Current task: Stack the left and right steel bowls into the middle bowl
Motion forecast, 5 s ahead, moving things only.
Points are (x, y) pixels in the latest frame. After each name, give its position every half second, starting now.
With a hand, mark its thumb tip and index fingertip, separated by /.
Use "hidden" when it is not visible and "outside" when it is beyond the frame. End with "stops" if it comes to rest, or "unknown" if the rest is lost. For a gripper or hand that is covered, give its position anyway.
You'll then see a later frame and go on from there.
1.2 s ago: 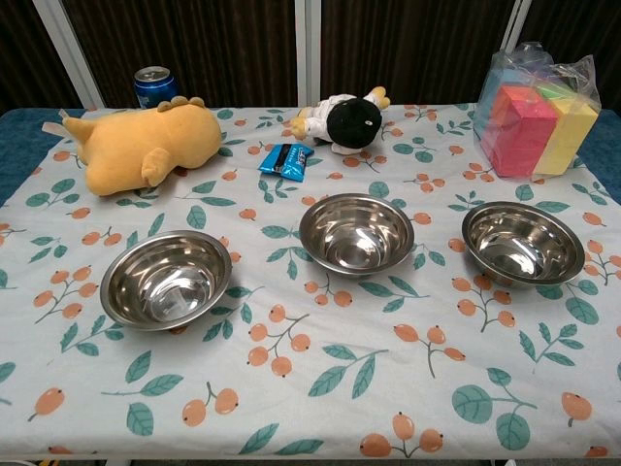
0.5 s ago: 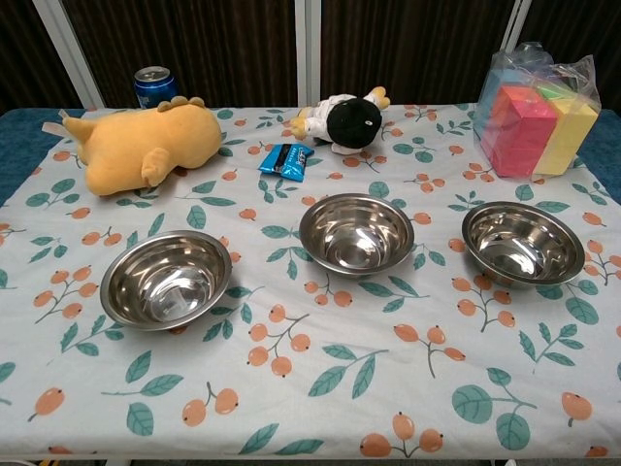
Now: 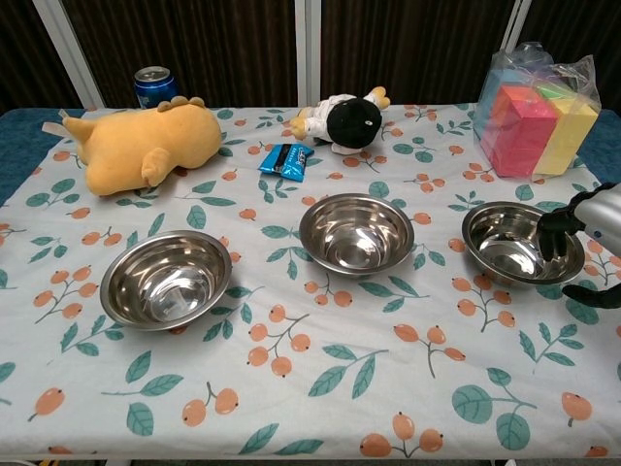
steel bowl: (522, 245) (525, 245) (534, 245) (511, 220) (415, 188) (356, 199) (351, 230) (354, 235) stops
left robot hand: outside outside outside outside outside outside outside outside (33, 331)/(105, 267) (98, 342)/(158, 294) (137, 335)/(158, 312)
right robot hand: (564, 289)/(548, 259) (539, 296)/(531, 275) (528, 294)/(541, 286) (500, 270)/(526, 263) (407, 242)/(432, 233) (360, 245)/(373, 232) (395, 244)/(358, 190) (462, 188)/(395, 71) (512, 135)/(469, 10) (541, 131)/(498, 10) (559, 135)/(517, 19)

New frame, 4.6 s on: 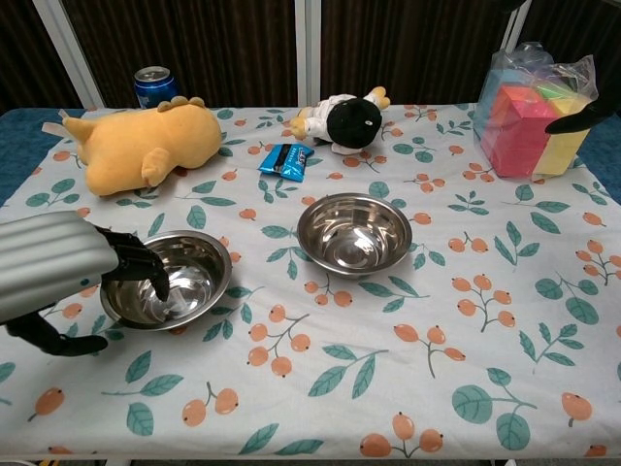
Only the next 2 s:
steel bowl: (166, 281) (169, 279) (195, 262) (267, 210) (337, 207)
left robot hand: (106, 343)/(162, 298) (145, 333)/(156, 316) (162, 309)/(159, 298) (234, 258)/(228, 247) (306, 252)/(302, 241)
right robot hand: (546, 130)/(504, 9) (562, 136)/(520, 22) (574, 117)/(539, 5) outside outside

